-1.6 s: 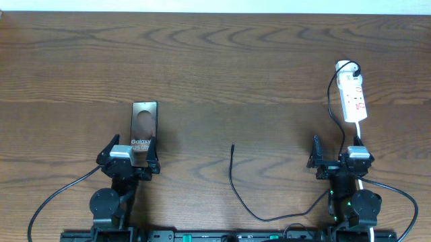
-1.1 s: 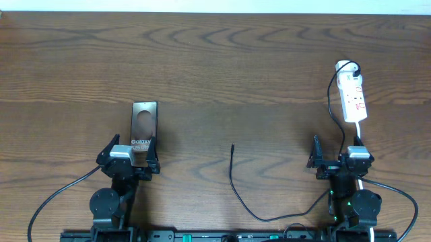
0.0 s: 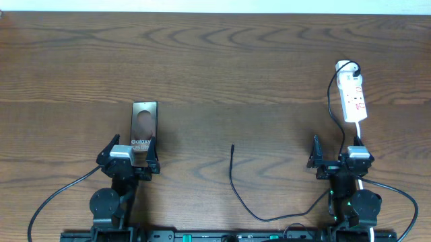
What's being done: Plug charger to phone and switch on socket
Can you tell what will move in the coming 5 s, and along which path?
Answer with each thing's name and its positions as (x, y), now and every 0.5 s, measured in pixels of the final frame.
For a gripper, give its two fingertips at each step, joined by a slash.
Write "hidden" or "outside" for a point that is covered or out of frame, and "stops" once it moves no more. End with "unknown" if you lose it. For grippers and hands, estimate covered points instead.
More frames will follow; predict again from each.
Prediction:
robot's left gripper: (121, 136)/(154, 139) (121, 136)/(154, 139) (121, 136)/(154, 139) (121, 136)/(154, 139) (121, 136)/(154, 139) (121, 136)/(154, 139) (120, 135)/(154, 139) (121, 134)/(154, 137) (119, 109)/(152, 110) (125, 102)/(156, 100) (135, 110)/(152, 110)

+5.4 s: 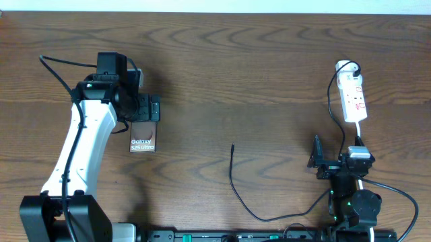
robot's left gripper: (125, 112)/(158, 111) (122, 116)/(155, 115) (128, 123)/(158, 122) (131, 128)/(160, 127) stops

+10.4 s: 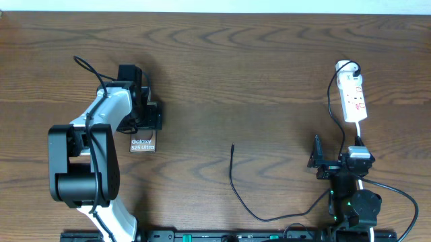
Galaxy S25 Ultra phone: (144, 127) (144, 127) (144, 127) (144, 127) (144, 127) (143, 127) (150, 119) (170, 99) (191, 79) (193, 72) (183, 70)
robot's left gripper: (132, 127)/(158, 126) (134, 126)/(156, 126) (134, 126)/(156, 126) (134, 126)/(156, 126) (134, 126)/(156, 126) (133, 127)/(156, 126) (128, 118)/(153, 118) (157, 109)/(178, 107) (188, 84)/(196, 72) (195, 82)/(195, 58) (184, 82)/(180, 53)

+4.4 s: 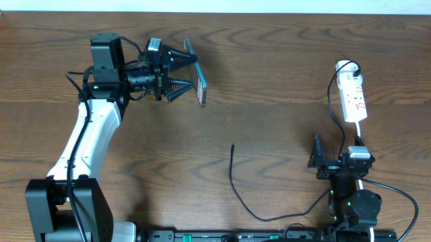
Galaxy S25 Ultra phone: (195, 73) (182, 70) (183, 71) (183, 71) (183, 71) (183, 71) (183, 71) (183, 71) (183, 71) (181, 69) (177, 67)
robot's left gripper: (195, 81)/(196, 59) (184, 81)/(180, 53) (184, 83)/(180, 53) (185, 83)/(180, 53) (185, 83)/(180, 53) (185, 83)/(180, 53) (185, 83)/(180, 53) (185, 83)/(180, 53) (185, 83)/(180, 53) (184, 82)/(180, 53) (177, 72)/(178, 51)

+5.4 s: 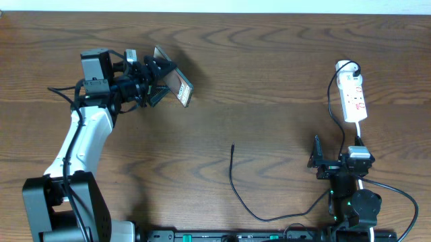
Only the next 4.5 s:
Galaxy S25 Ultra phone: (173, 76) (172, 79) (178, 79) (177, 77) (180, 75) (192, 76) (206, 78) (220, 79) (229, 81) (233, 83)
robot's left gripper: (170, 83)/(175, 65) (169, 87)/(175, 69) (174, 87)/(180, 69) (173, 86)/(179, 67) (175, 83)/(178, 61) (191, 85)/(195, 63) (206, 89)/(213, 68) (217, 90)/(225, 69) (224, 93)/(233, 72) (225, 93)/(234, 72)
robot's right gripper: (316, 137)/(354, 138) (316, 137)/(354, 138) (314, 133)/(350, 131) (297, 116)/(329, 106) (258, 98)/(269, 76) (235, 95)/(248, 80) (228, 95)/(246, 85) (224, 99)/(242, 88) (227, 96)/(240, 89) (230, 94)/(239, 89)

